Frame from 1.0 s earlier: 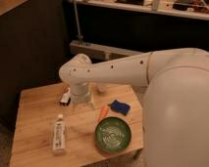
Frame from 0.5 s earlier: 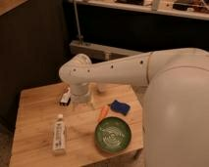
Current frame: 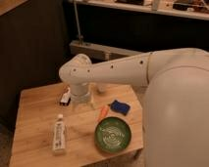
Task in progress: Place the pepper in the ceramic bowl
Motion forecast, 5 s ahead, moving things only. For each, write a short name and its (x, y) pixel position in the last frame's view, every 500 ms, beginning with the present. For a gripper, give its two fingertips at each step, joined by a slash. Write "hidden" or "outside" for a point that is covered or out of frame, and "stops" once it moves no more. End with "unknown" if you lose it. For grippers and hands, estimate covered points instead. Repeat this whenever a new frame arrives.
robot's right gripper: (73, 110)/(93, 108) (73, 110)/(93, 108) (73, 110)/(93, 108) (81, 104)/(100, 103) (90, 101)/(108, 102) (91, 106)/(108, 107) (93, 108)/(110, 110) (94, 109)/(111, 111) (96, 109)/(112, 111) (95, 109)/(111, 111) (97, 111)/(109, 112)

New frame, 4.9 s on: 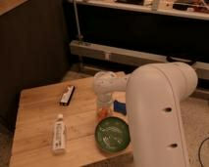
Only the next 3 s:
orange pepper: (104, 113) (103, 113) (101, 112) (101, 102) (103, 109) (106, 115) (109, 120)
robot's right gripper: (96, 110)/(110, 112) (101, 111)/(103, 111) (101, 108)/(102, 108) (101, 97)/(103, 97) (103, 101)/(104, 101) (98, 110)/(104, 110) (95, 113)/(117, 112)

